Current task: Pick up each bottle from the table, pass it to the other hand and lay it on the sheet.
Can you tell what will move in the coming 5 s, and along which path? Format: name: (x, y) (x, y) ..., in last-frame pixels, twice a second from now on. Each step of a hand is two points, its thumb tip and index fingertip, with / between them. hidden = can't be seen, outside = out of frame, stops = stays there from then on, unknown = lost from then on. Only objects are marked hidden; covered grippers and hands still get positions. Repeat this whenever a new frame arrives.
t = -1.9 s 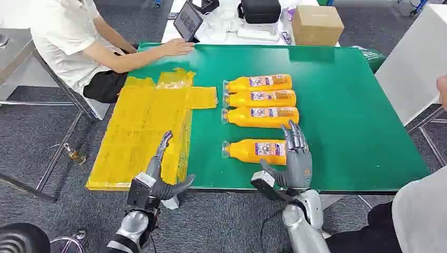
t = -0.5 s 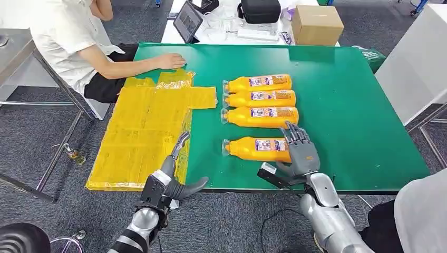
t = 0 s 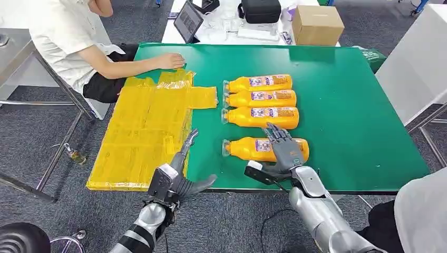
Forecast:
orange detergent bottle: (266, 150) (268, 148) (269, 146) (256, 143) (236, 143) (207, 150) (186, 156) (180, 158) (173, 153) (165, 142) (158, 131)
left robot hand: (216, 177)/(197, 130) (219, 179)/(202, 132) (218, 181)/(201, 136) (208, 178)/(193, 146) (209, 180)/(198, 150) (213, 178)/(200, 146) (211, 172)/(194, 137) (204, 170)/(189, 141) (196, 163)/(179, 139) (186, 151)/(165, 131) (176, 139)/(151, 123)
right robot hand: (260, 166)/(263, 128) (263, 161)/(266, 136) (267, 157)/(268, 134) (258, 160)/(261, 133) (239, 164)/(245, 134) (216, 174)/(219, 141) (200, 182)/(199, 147) (197, 184)/(193, 146) (195, 187)/(191, 146) (192, 190)/(193, 146) (190, 194)/(195, 147)
human hand (seated person's right) on the left: (179, 56)/(186, 62) (179, 56)/(186, 62) (177, 56)/(184, 62) (177, 56)/(184, 62) (177, 56)/(184, 62) (155, 34)/(165, 38) (141, 17)/(151, 22) (137, 25)/(146, 31) stops
human hand (seated person's left) on the right: outside outside outside (161, 1)/(166, 4) (168, 4)/(170, 12) (152, 8)/(152, 17) (140, 18)/(143, 23) (135, 20)/(139, 27) (132, 21)/(137, 28) stops

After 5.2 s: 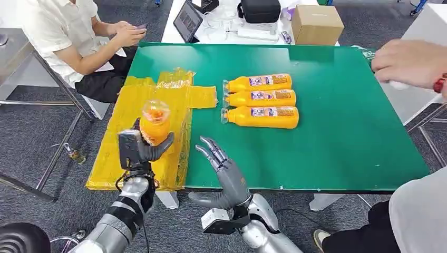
orange detergent bottle: (155, 127) (162, 145) (162, 149) (162, 152) (162, 152) (162, 152) (162, 152) (162, 152) (162, 132) (160, 83) (160, 73)
orange detergent bottle: (261, 117) (261, 117) (261, 117) (261, 117) (262, 117) (262, 117) (265, 129) (268, 143) (270, 152) stops
left robot hand: (172, 134)/(145, 120) (168, 155)/(175, 135) (173, 161)/(182, 134) (177, 167)/(190, 133) (192, 158)/(188, 120) (206, 149)/(187, 107) (212, 156)/(190, 114) (217, 167)/(195, 125) (222, 174)/(201, 132) (228, 174)/(208, 133) (231, 180)/(214, 138)
right robot hand: (189, 195)/(196, 147) (186, 196)/(191, 146) (186, 194)/(195, 142) (186, 193)/(199, 138) (200, 188)/(212, 135) (213, 183)/(226, 133) (241, 178)/(254, 133) (274, 172)/(285, 133) (290, 167)/(298, 131) (282, 163)/(285, 126) (278, 163)/(281, 126)
human hand (seated person's right) on the left: (137, 27)/(146, 30) (136, 28)/(145, 31) (138, 29)/(146, 32) (139, 29)/(147, 33) (178, 60)/(185, 66) (217, 90)/(223, 100) (219, 110)/(224, 121) (211, 127)/(216, 140) (198, 115)/(203, 127) (176, 58)/(182, 65) (156, 37)/(164, 45)
human hand (seated person's left) on the right: (130, 23)/(137, 29) (127, 23)/(135, 30) (128, 24)/(135, 31) (129, 25)/(135, 31) (136, 28)/(141, 35) (143, 31)/(146, 39) (147, 34)/(149, 44) (149, 37)/(151, 49) (148, 34)/(151, 46) (140, 22)/(144, 33) (136, 20)/(141, 30)
human hand with red bead bracelet on the right: (377, 77)/(372, 66) (367, 87)/(358, 75) (391, 82)/(383, 71) (415, 77)/(407, 67) outside outside outside outside outside outside outside

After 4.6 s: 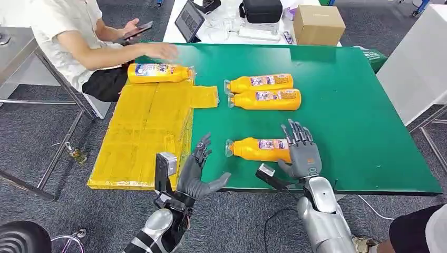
orange detergent bottle: (270, 150) (271, 149) (272, 148) (274, 147) (275, 145) (280, 135) (284, 134) (232, 148) (214, 151) (205, 151) (203, 150)
left robot hand: (230, 174)/(210, 133) (232, 181)/(216, 140) (234, 188)/(222, 146) (232, 193)/(222, 153) (230, 195)/(221, 155) (227, 191)/(217, 152) (219, 182)/(205, 145) (224, 181)/(204, 146) (223, 174)/(201, 144) (221, 166)/(196, 142) (218, 159)/(191, 142)
right robot hand: (280, 162)/(282, 125) (278, 163)/(280, 126) (275, 165)/(278, 128) (280, 161)/(287, 126) (284, 160)/(292, 128) (289, 156)/(299, 134) (286, 161)/(300, 140) (237, 178)/(250, 152) (220, 183)/(233, 157) (210, 185)/(225, 159) (209, 183)/(224, 155)
human hand (seated person's right) on the left: (171, 47)/(178, 52) (152, 35)/(160, 43) (134, 23)/(143, 34) (131, 24)/(139, 34) (135, 28)/(138, 36) (135, 30)/(138, 39) (134, 32)/(138, 41) (140, 33)/(147, 41) (146, 34)/(154, 37) (160, 41)/(165, 41) (192, 77)/(196, 84)
human hand (seated person's left) on the right: (138, 20)/(143, 30) (135, 20)/(141, 30) (131, 21)/(138, 29) (128, 22)/(137, 30) (128, 24)/(137, 33) (126, 26)/(137, 34) (124, 28)/(135, 36) (135, 26)/(140, 35) (153, 13)/(156, 20) (168, 2)/(172, 7) (174, 3)/(175, 9)

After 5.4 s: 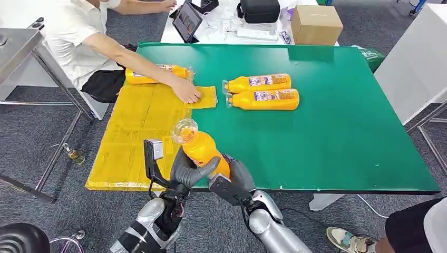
orange detergent bottle: (203, 150) (179, 148) (162, 147) (158, 144) (154, 142) (149, 148) (151, 154) (156, 159) (156, 159) (156, 159) (155, 155)
orange detergent bottle: (264, 100) (264, 100) (264, 100) (264, 100) (264, 100) (264, 100) (264, 100) (264, 100) (264, 100) (271, 151) (270, 151)
left robot hand: (218, 159)/(190, 142) (190, 149)/(164, 137) (171, 146)/(151, 133) (166, 151)/(157, 131) (162, 156)/(163, 129) (160, 163)/(162, 131) (173, 162)/(180, 127) (192, 157)/(207, 121) (203, 148)/(216, 116) (202, 148)/(185, 125) (201, 161)/(184, 134)
right robot hand: (209, 183)/(224, 155) (232, 163)/(268, 132) (248, 151)/(297, 117) (250, 148)/(300, 115) (253, 145)/(304, 113) (248, 145)/(295, 112) (246, 149)/(290, 117) (247, 154)/(291, 124) (246, 163)/(285, 128) (255, 167)/(275, 131) (286, 166)/(304, 131)
human hand (seated person's right) on the left: (198, 92)/(201, 97) (198, 92)/(202, 97) (198, 92)/(202, 97) (198, 92)/(201, 98) (198, 92)/(201, 98) (198, 92)/(202, 98) (199, 92)/(203, 98) (200, 92)/(203, 97) (237, 93)/(240, 103) (241, 139)/(240, 153) (181, 139)/(176, 152)
human hand (seated person's left) on the right: (174, 2)/(175, 7) (182, 32)/(184, 38) (187, 50)/(189, 58) stops
human hand with red bead bracelet on the right: outside outside (436, 75)/(428, 65) (417, 74)/(407, 65) (398, 73)/(387, 66) outside outside outside outside outside outside

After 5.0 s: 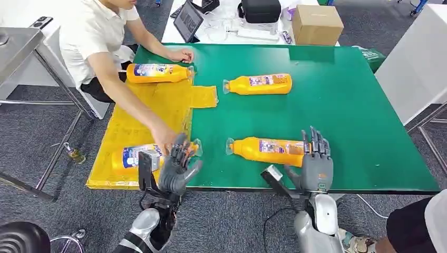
orange detergent bottle: (155, 155) (154, 88) stops
orange detergent bottle: (270, 151) (270, 146) (270, 145) (272, 144) (283, 140) (262, 135) (233, 128) (214, 126) (205, 134) (195, 138) (185, 142)
left robot hand: (201, 161)/(184, 134) (214, 168)/(206, 140) (216, 175)/(210, 147) (218, 178)/(212, 151) (219, 171)/(212, 146) (217, 172)/(210, 147) (214, 175)/(204, 145) (213, 169)/(194, 131) (213, 163)/(191, 129) (210, 158)/(185, 130) (205, 154)/(179, 132)
right robot hand: (286, 166)/(304, 131) (276, 160)/(288, 124) (277, 160)/(288, 126) (281, 160)/(291, 129) (296, 158)/(305, 132) (278, 159)/(284, 133) (246, 159)/(255, 129) (226, 160)/(237, 129) (216, 169)/(226, 137) (210, 173)/(219, 139) (204, 176)/(211, 142)
human hand (seated person's right) on the left: (181, 139)/(176, 152) (186, 86)/(180, 96) outside outside outside outside outside (154, 94)/(154, 101) (150, 110)/(152, 116) (148, 110)/(150, 116) (146, 110)/(147, 116)
human hand (seated person's left) on the right: (190, 51)/(193, 59) (170, 38)/(172, 45) (148, 39)/(153, 43) (131, 37)/(138, 38) (131, 26)/(138, 28) (128, 26)/(135, 27) (120, 45)/(121, 49) (114, 75)/(106, 81) (118, 83)/(111, 90) (116, 83)/(108, 88) (116, 83)/(107, 88)

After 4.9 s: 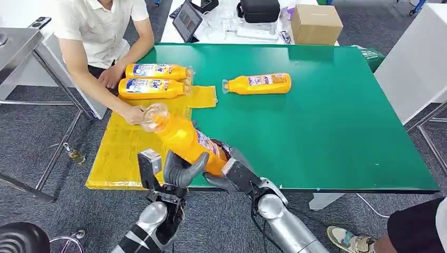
orange detergent bottle: (186, 141) (180, 145) (174, 138) (167, 145) (164, 149) (168, 151) (170, 153) (170, 153) (165, 137) (156, 111) (152, 105)
orange detergent bottle: (258, 84) (258, 84) (258, 84) (258, 84) (258, 84) (258, 84) (261, 92) (270, 135) (271, 146) stops
left robot hand: (207, 154)/(180, 131) (198, 157)/(172, 136) (193, 153)/(158, 137) (176, 159)/(164, 135) (172, 163)/(173, 132) (188, 164)/(186, 128) (206, 157)/(196, 118) (212, 158)/(190, 114) (215, 165)/(192, 125) (222, 170)/(199, 129) (233, 176)/(210, 127)
right robot hand: (205, 175)/(212, 140) (200, 180)/(207, 146) (244, 155)/(288, 122) (267, 145)/(320, 120) (281, 140)/(338, 121) (282, 144)/(336, 126) (280, 149)/(331, 131) (270, 159)/(301, 129) (280, 167)/(291, 132) (287, 168)/(296, 134) (287, 165)/(298, 129)
human hand (seated person's right) on the left: (147, 110)/(148, 116) (145, 110)/(145, 117) (139, 114)/(138, 121) (116, 73)/(115, 81) (128, 49)/(128, 58) (193, 52)/(194, 61) (239, 87)/(236, 96) (238, 124)/(234, 138) (211, 126)/(204, 139) (178, 98)/(170, 107) (160, 58)/(159, 66)
human hand (seated person's left) on the right: (115, 82)/(105, 87) (119, 85)/(114, 92) (119, 86)/(114, 93) (119, 86)/(113, 93) (119, 86)/(113, 93) (120, 86)/(114, 94) (120, 86)/(115, 94) (120, 86)/(115, 94) (120, 87)/(115, 95) (127, 74)/(124, 80) (141, 39)/(145, 41)

